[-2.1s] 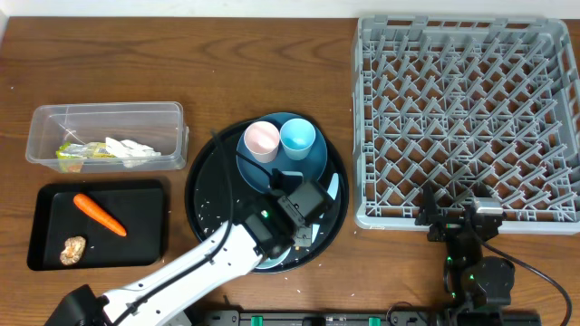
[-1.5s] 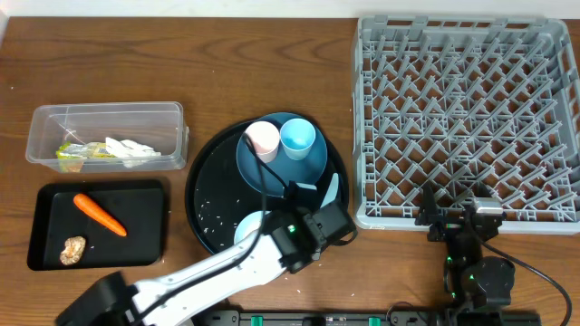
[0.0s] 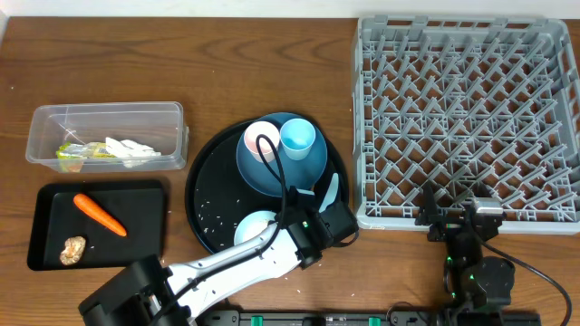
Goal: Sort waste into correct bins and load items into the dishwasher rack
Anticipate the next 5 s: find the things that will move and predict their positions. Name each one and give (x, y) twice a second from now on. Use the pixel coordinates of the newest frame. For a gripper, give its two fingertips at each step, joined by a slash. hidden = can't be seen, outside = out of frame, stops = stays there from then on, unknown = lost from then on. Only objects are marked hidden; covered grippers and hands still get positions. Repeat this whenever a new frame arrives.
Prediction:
light blue bowl: (263, 240) (263, 240) (263, 240) (263, 240) (263, 240) (263, 240) (263, 240) (261, 239) (256, 239) (248, 235) (228, 223)
robot's left gripper: (283, 238)/(295, 241) (283, 242)/(296, 244) (285, 242)/(298, 244) (285, 242)/(297, 245) (286, 242)/(293, 244) (286, 242)/(293, 244) (284, 242)/(294, 244) (284, 244)/(290, 246) (287, 245)/(288, 245) (273, 238)/(274, 238) (273, 229)/(274, 230)

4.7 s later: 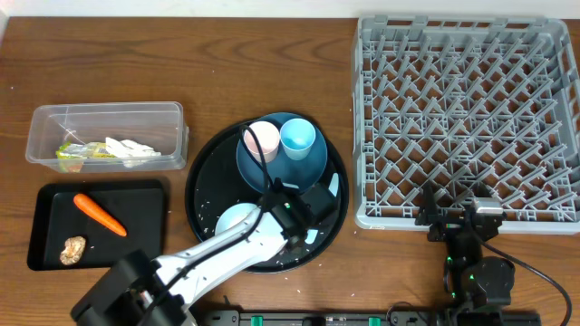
light blue bowl: (245, 232) (217, 217) (190, 202) (155, 200) (125, 196) (114, 193) (111, 193) (110, 197) (107, 199) (105, 199) (109, 196)
white rice: hidden hidden hidden (139, 209) (127, 208) (123, 213) (131, 224) (131, 231) (129, 232) stops
robot's left gripper: (272, 235)/(273, 236) (268, 224)/(269, 224) (216, 205)/(217, 205) (173, 185)/(174, 185) (132, 174)/(133, 174) (121, 184)/(122, 184) (111, 180)/(111, 179) (103, 190)/(102, 190) (97, 191)/(96, 191) stops

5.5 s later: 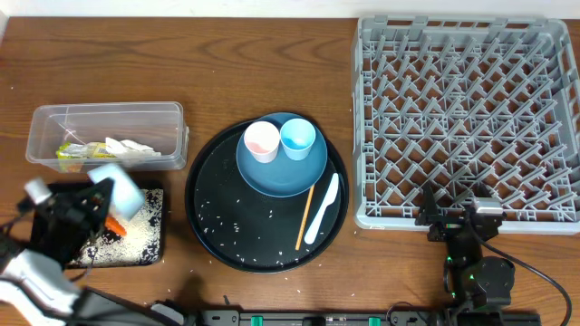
light blue bowl: (116, 190) (180, 182) (214, 206) (227, 214) (230, 222) (235, 223) (241, 224) stops
robot's left gripper: (115, 178)/(115, 177) (202, 178)/(202, 178) (239, 203)/(240, 203) (255, 213)/(256, 214) (255, 222)/(257, 223) (250, 219)/(264, 223) (250, 215)/(266, 219) (252, 162)/(273, 167) (232, 138)/(267, 143) (228, 140)/(263, 142) (222, 139)/(256, 139)

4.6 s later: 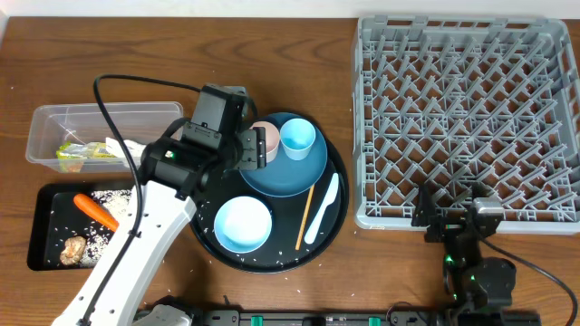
pink cup: (262, 141) (262, 141) (262, 141) (262, 141) (262, 141) (262, 141) (262, 141) (261, 137) (264, 126) (267, 115) (284, 118)
robot's left gripper: (226, 141)/(261, 142) (219, 138)/(254, 137) (218, 119)/(245, 115) (229, 136)/(252, 131) (243, 143)/(260, 138) (247, 151)/(259, 147) (250, 145)/(253, 144) (239, 137)/(240, 137) (223, 104)/(223, 104) (247, 104)/(247, 104) (280, 118)/(281, 118)
robot's right gripper: (421, 185)/(468, 185) (423, 187)/(473, 184) (415, 153)/(462, 157) (417, 173)/(458, 179) (420, 183)/(462, 187) (422, 183)/(463, 187) (422, 185)/(463, 189) (420, 182)/(457, 184) (386, 161)/(405, 149) (366, 148)/(366, 131) (347, 154)/(341, 128)

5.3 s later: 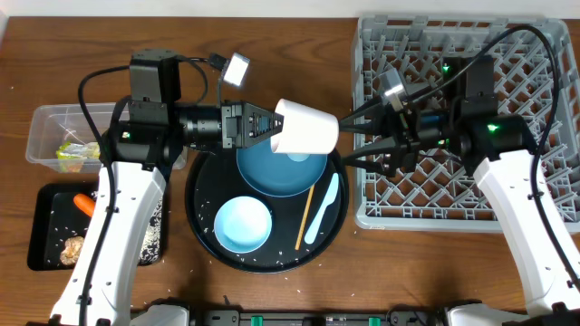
pink cup: (304, 128) (303, 124) (303, 124) (303, 124) (303, 124) (301, 125) (297, 121) (333, 85) (375, 90) (402, 112) (406, 143)
robot's left gripper: (288, 122)/(288, 122) (287, 120)/(288, 120) (287, 120)/(288, 120) (287, 120)/(288, 120) (288, 122)/(288, 122) (288, 126)/(288, 126) (284, 127)/(285, 127) (245, 113)/(246, 113) (237, 113)/(238, 113) (226, 128)/(227, 127) (211, 134)/(212, 134)
robot's right gripper: (342, 158)/(334, 129) (332, 152)/(328, 120) (324, 144)/(322, 112) (312, 150)/(304, 118) (318, 140)/(313, 120) (319, 132)/(312, 110) (317, 127)/(310, 107) (352, 87)/(349, 73) (404, 64)/(408, 67) (415, 103)/(432, 108) (409, 142)/(431, 143)

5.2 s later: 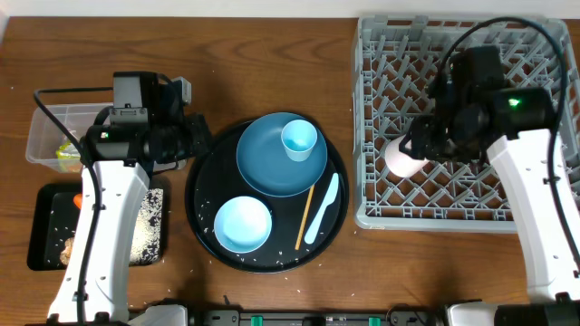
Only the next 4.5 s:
pink cup: (408, 155) (398, 161) (392, 168) (388, 172) (384, 174) stops
robot's left gripper: (209, 135)/(211, 134) (209, 135)/(210, 135) (209, 135)/(210, 135) (208, 136)/(211, 135) (210, 129)/(214, 128) (256, 127)/(268, 126) (273, 137)/(288, 134) (280, 145)/(294, 142) (287, 142)/(288, 142) (259, 125)/(260, 125)
robot's right gripper: (407, 148)/(428, 150) (396, 154)/(416, 155) (391, 162)/(411, 163) (388, 161)/(413, 162) (386, 162)/(416, 162) (390, 152)/(422, 152) (391, 158)/(423, 158) (391, 159)/(423, 159) (392, 163)/(424, 162) (377, 158)/(404, 155)

